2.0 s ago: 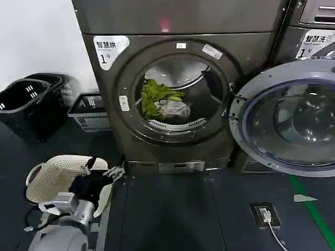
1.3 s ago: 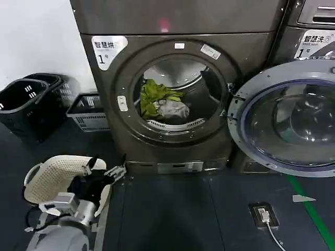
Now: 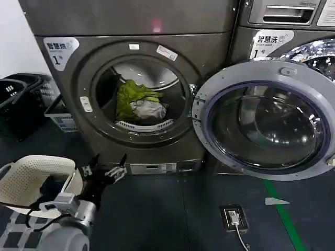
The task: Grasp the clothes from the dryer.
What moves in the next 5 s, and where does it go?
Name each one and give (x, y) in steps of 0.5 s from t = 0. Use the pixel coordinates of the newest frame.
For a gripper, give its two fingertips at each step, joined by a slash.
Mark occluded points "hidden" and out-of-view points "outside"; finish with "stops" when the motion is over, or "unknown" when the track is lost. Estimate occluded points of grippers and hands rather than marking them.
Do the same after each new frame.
light gray garment: (149, 110) (139, 110) (136, 110) (134, 115) (133, 122) (132, 129) (131, 137) (130, 145) (129, 150) stops
robot's left gripper: (110, 157)/(130, 158) (105, 156)/(125, 157) (104, 156)/(125, 157) (105, 156)/(125, 157) (105, 156)/(126, 157) (105, 156)/(125, 157) (105, 157)/(125, 157) (105, 157)/(126, 157) (110, 143)/(129, 144) (121, 121)/(136, 121) (130, 110)/(144, 110)

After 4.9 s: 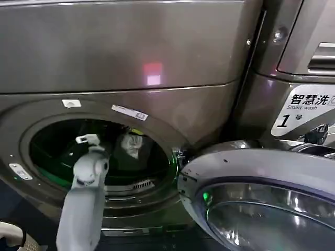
light gray garment: (130, 151) (131, 151) (131, 151) (132, 151) (132, 151) (133, 151) (133, 151) (137, 148) (136, 140) (129, 135) (124, 132)
robot's left gripper: (128, 112)/(143, 112) (135, 105)/(148, 105) (145, 116)/(156, 121) (141, 124)/(147, 136) (140, 126)/(141, 139) (140, 135)/(140, 148) (141, 146)/(141, 146) (150, 139)/(150, 139) (153, 122)/(153, 122) (139, 106)/(139, 106) (122, 110)/(122, 110)

